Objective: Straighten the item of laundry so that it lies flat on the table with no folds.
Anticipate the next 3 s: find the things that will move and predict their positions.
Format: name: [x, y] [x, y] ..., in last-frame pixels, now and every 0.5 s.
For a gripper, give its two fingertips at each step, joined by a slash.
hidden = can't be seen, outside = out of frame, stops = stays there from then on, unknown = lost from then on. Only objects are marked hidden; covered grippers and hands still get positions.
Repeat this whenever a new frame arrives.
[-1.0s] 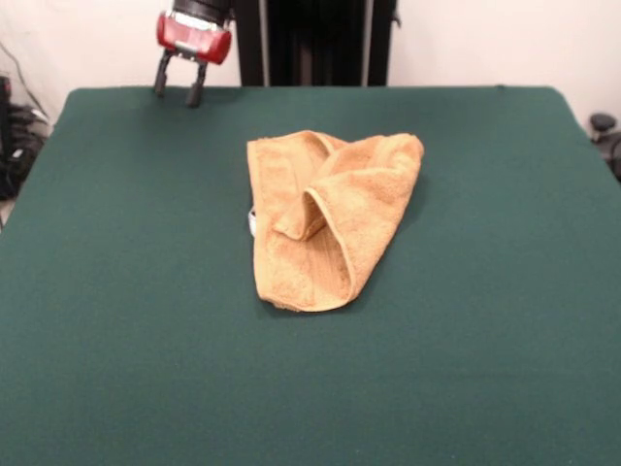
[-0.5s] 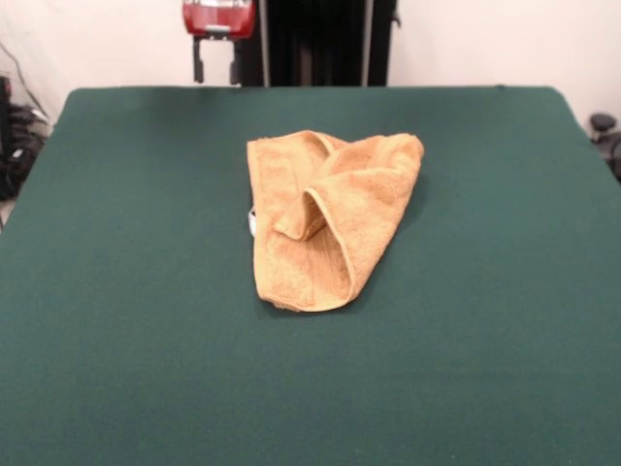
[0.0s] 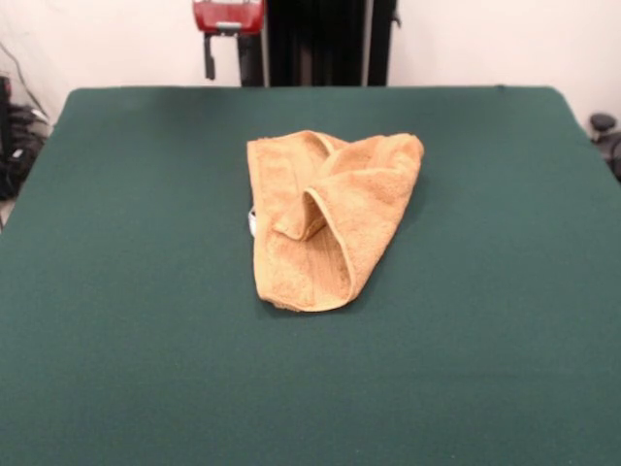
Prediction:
gripper: [247, 75]/[221, 74] [264, 95]/[238, 94] [278, 106]/[251, 106] stops

